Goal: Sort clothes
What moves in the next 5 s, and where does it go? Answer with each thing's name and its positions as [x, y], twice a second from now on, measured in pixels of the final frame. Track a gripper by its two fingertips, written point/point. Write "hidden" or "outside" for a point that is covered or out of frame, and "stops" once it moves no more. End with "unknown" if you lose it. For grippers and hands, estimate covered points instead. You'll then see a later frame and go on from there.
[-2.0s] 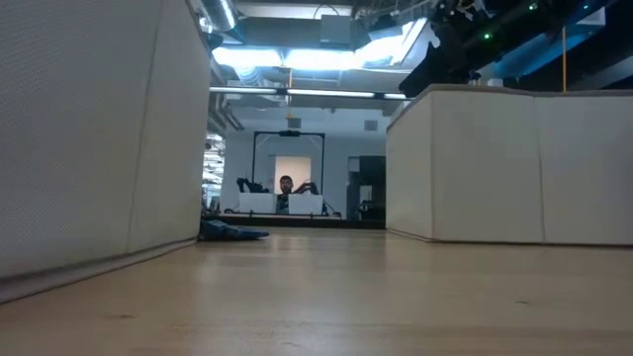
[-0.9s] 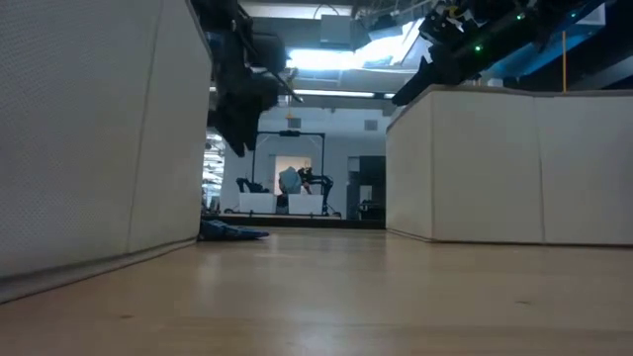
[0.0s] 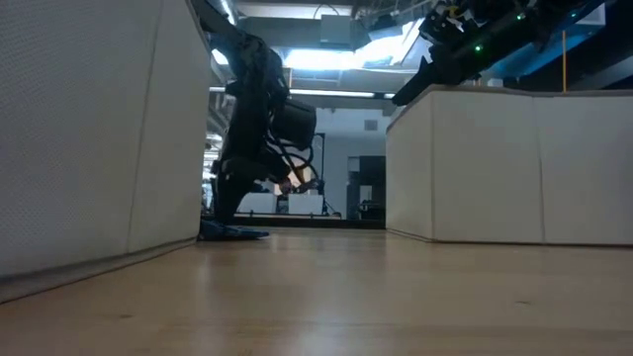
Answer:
dark blue cloth: [228, 230] [228, 230] [227, 231] [227, 229] [222, 155] [215, 64] hidden hidden hidden hidden hidden
right gripper: [393, 100]/[399, 107] [393, 100]/[399, 107] [393, 100]/[399, 107] [393, 100]/[399, 107] [392, 100]/[399, 107] [392, 100]/[399, 107] [391, 100]/[398, 107] [389, 100]/[396, 107] [384, 101]/[392, 109] stops

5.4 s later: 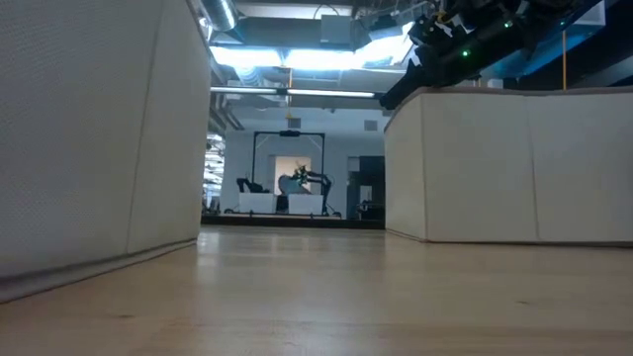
right gripper: [380, 102]/[389, 110] [379, 102]/[388, 110] [379, 102]/[388, 110] [379, 102]/[388, 110] [379, 102]/[388, 110] [378, 102]/[388, 110] [377, 100]/[387, 108] [385, 82]/[392, 91] [424, 36]/[423, 48] [442, 43]/[439, 56] [460, 24]/[454, 37]

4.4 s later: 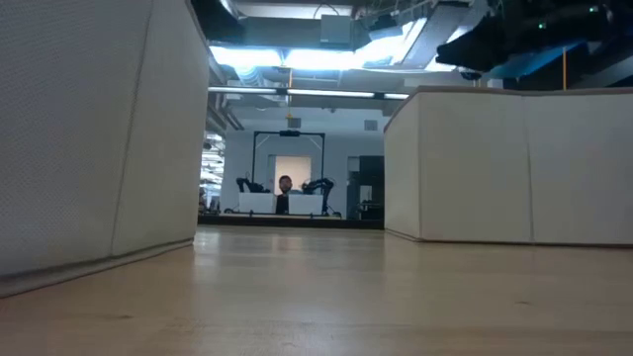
right gripper: [438, 48]/[436, 60] [456, 23]/[448, 38] [479, 27]/[477, 35] [508, 23]/[509, 29] [515, 30]/[516, 36] [507, 40]/[508, 45] [507, 51]/[507, 58] [542, 28]/[544, 38] [573, 6]/[576, 17] [562, 23]/[565, 35] [502, 84]/[504, 98]

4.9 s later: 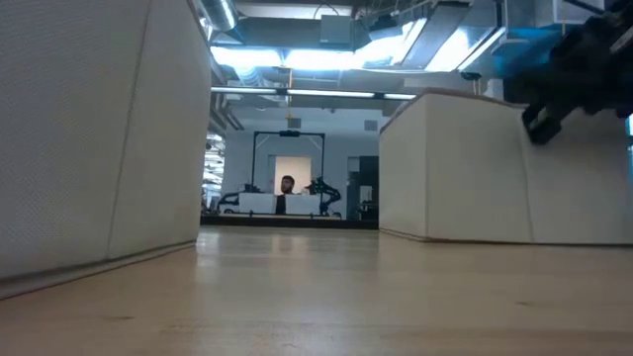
right gripper: [502, 82]/[504, 97] [500, 90]/[501, 100] [498, 97]/[498, 103] stops

